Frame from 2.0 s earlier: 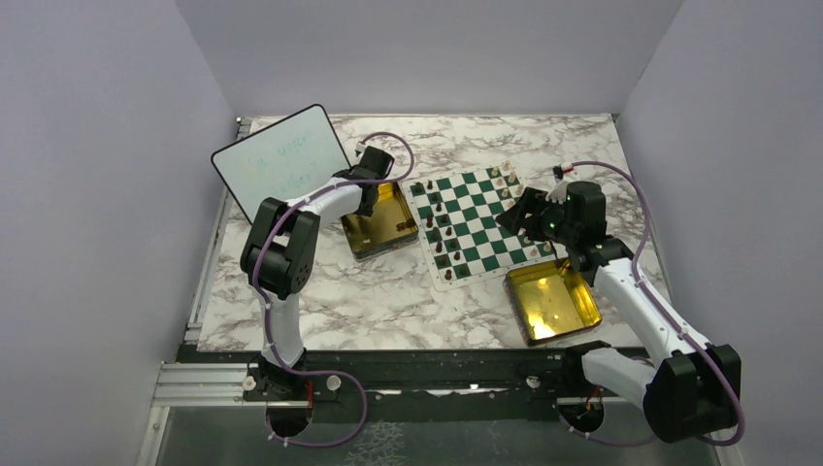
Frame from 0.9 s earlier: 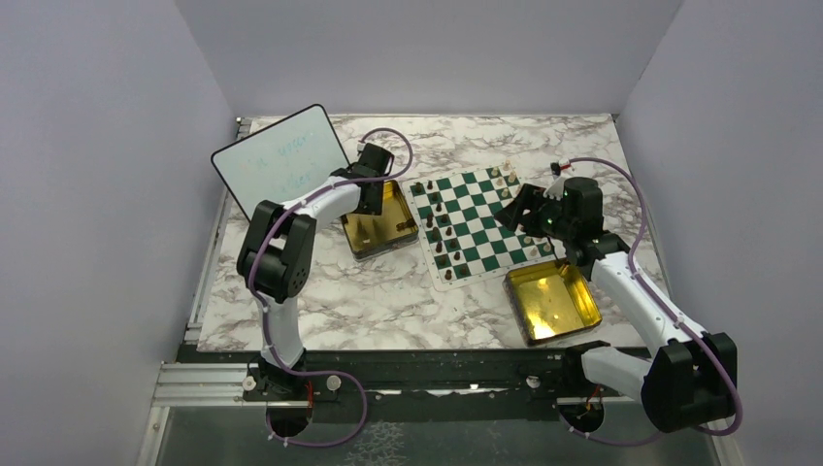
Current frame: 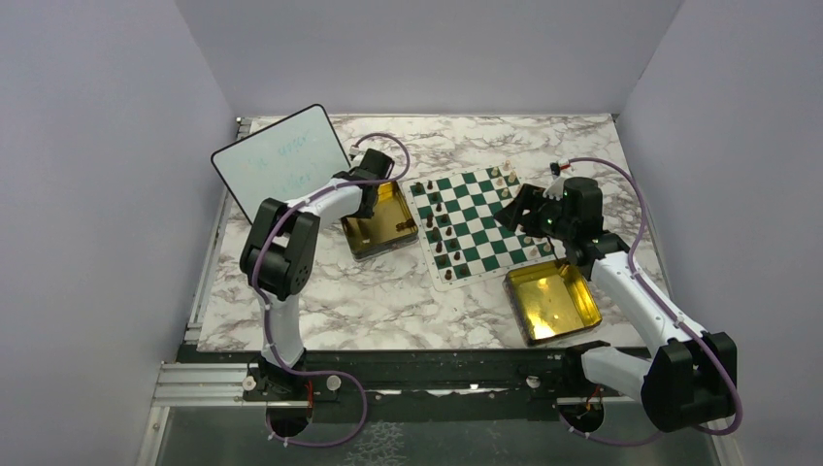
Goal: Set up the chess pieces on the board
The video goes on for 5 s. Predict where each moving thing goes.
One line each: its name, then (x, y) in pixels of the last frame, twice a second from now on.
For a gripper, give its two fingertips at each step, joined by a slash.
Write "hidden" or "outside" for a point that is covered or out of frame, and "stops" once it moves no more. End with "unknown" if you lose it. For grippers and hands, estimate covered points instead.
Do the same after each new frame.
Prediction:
robot's left gripper: (345, 214)/(355, 215) (360, 214)/(371, 214) (346, 194)/(358, 194) (313, 209)/(323, 204) (321, 224)/(328, 219) (328, 222)/(334, 218) (331, 220)/(335, 217) stops
robot's right gripper: (497, 214)/(517, 218) (496, 214)/(516, 218) (491, 211)/(507, 215) (416, 195)/(430, 196) (352, 198)/(365, 197) (351, 211)/(362, 211) (342, 222)/(351, 221) (347, 220)/(356, 218) (357, 220)/(366, 217) (340, 214)/(349, 211) (346, 218)/(355, 216)

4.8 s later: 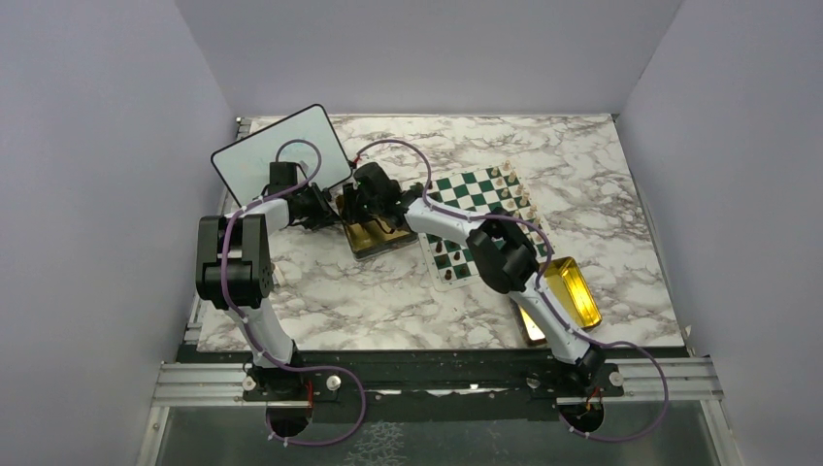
dark chess pawn: hidden hidden (355, 219) (355, 219) (355, 219) (355, 219) (355, 219) (362, 211) (393, 184) (419, 189) (422, 191)
robot's left gripper: (335, 220)/(340, 217) (336, 221)/(341, 218) (328, 204)/(335, 199) (325, 197)/(334, 193) (329, 226)/(337, 221) (334, 233)/(342, 229) stops
robot's right gripper: (342, 218)/(351, 216) (353, 218)/(357, 216) (365, 211)/(366, 211) (358, 202)/(364, 196) (355, 220)/(359, 209) (348, 220)/(349, 206) (350, 220)/(350, 218) (354, 213)/(354, 211) (396, 180)/(396, 179) (413, 182)/(414, 181) (416, 184)/(417, 183)

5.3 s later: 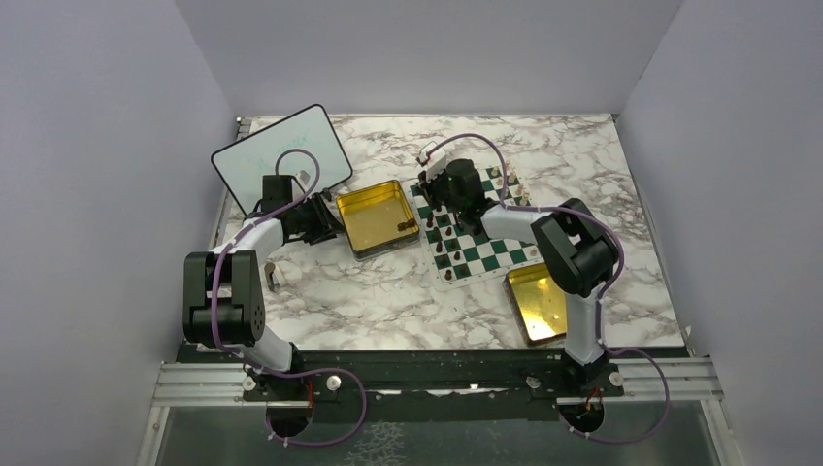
gold square tin: (378, 219) (378, 219) (378, 219) (378, 219) (378, 219) (378, 219) (378, 219) (378, 219) (377, 219) (371, 231) (363, 250)
dark brown chess piece: (406, 225) (406, 225) (406, 225) (406, 225) (406, 225) (406, 225) (406, 225) (406, 225) (405, 225) (394, 245) (379, 275)
robot's right gripper: (417, 187)/(418, 186) (418, 194)/(419, 193) (419, 195)/(420, 194) (417, 197)/(423, 193) (415, 191)/(423, 185) (407, 177)/(418, 173) (406, 198)/(417, 194) (421, 199)/(432, 195) (423, 201)/(434, 196) (426, 203)/(438, 198) (432, 208)/(444, 203)

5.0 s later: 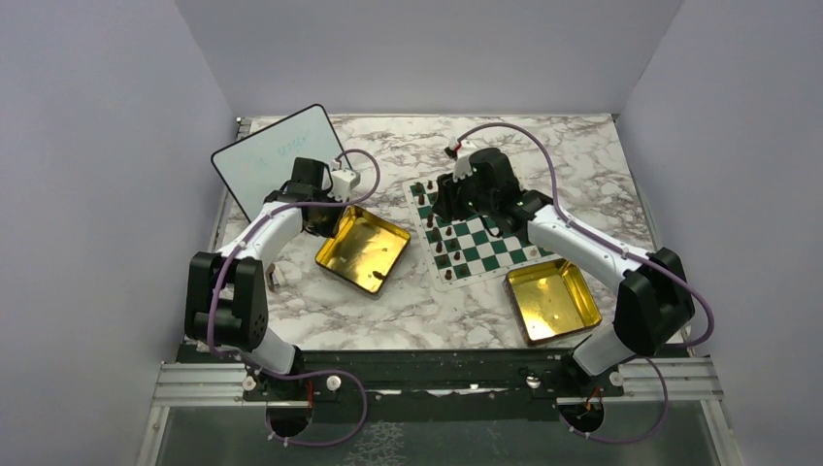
dark brown chess piece: (379, 275) (372, 270) (377, 274) (379, 273) (382, 274) hidden hidden hidden (382, 269) hidden (397, 210)
robot's left gripper: (338, 231)/(338, 231) (344, 219)/(344, 219) (346, 225)/(346, 225) (347, 226)/(347, 226) (345, 223)/(350, 226) (326, 206)/(337, 207) (307, 209)/(323, 203) (305, 220)/(321, 211) (305, 220)/(321, 211) (308, 218)/(324, 210) (331, 210)/(345, 203)
robot's right gripper: (433, 208)/(444, 203) (438, 216)/(448, 211) (395, 233)/(404, 228) (369, 258)/(378, 251) (374, 252)/(383, 244) (374, 253)/(383, 245) (371, 265)/(382, 254) (375, 277)/(385, 265) (378, 271)/(380, 268) (370, 247)/(372, 244) (384, 220)/(387, 218)

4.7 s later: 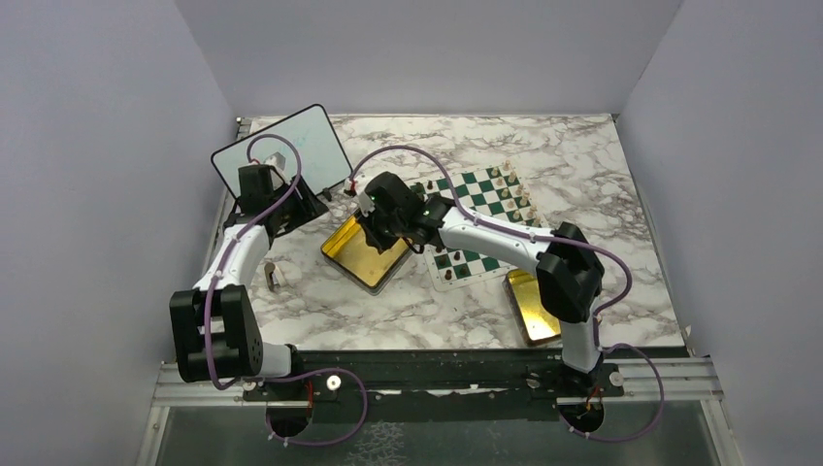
dark brown chess piece: hidden (397, 210) (383, 194) (383, 195) (388, 198) (398, 204) (409, 219) (411, 221) (413, 223) (414, 225) (426, 212)
robot's left gripper: (311, 215)/(327, 207) (343, 206)/(356, 200) (379, 204)/(392, 202) (384, 200)/(389, 199) (388, 206)/(391, 206) (401, 214)/(403, 216) (411, 225)/(413, 227) (413, 227)/(415, 229) (414, 229)/(416, 232) (414, 232)/(416, 235) (399, 225)/(418, 242)
robot's right gripper: (369, 240)/(372, 238) (392, 199)/(395, 199) (379, 181)/(382, 181) (380, 184)/(382, 185) (383, 188)/(388, 188) (411, 191)/(421, 189) (410, 211)/(417, 208) (411, 214)/(417, 212) (412, 216)/(416, 215) (414, 219)/(415, 219) (429, 204)/(431, 204)

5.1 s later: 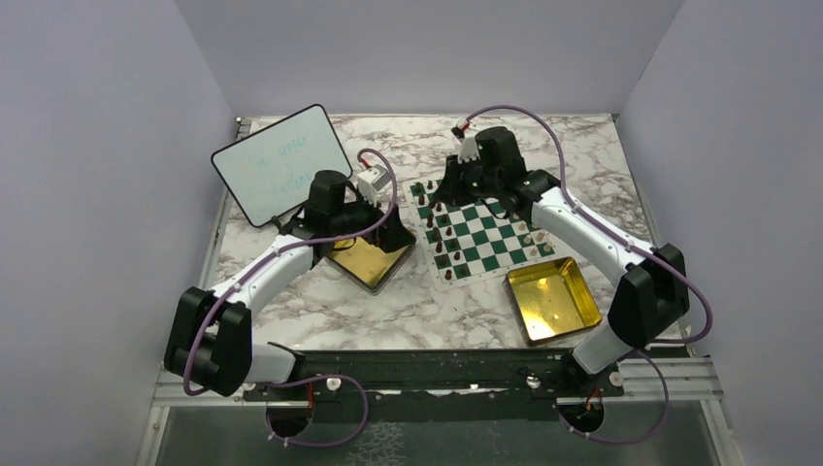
robot's left gripper: (393, 222)/(415, 237) (335, 214)/(363, 209) (309, 229)/(342, 220) (305, 233)/(338, 223) (305, 232)/(338, 223) (305, 233)/(338, 224) (306, 233)/(339, 224) (308, 232)/(340, 223) (308, 237)/(340, 226) stops
robot's right gripper: (435, 196)/(437, 196) (430, 188)/(433, 187) (419, 197)/(421, 196) (422, 200)/(424, 199) (423, 204)/(425, 203) (424, 206)/(426, 205) (420, 206)/(426, 203) (416, 196)/(425, 191) (403, 208)/(411, 203) (391, 224)/(399, 218) (389, 226)/(391, 224)

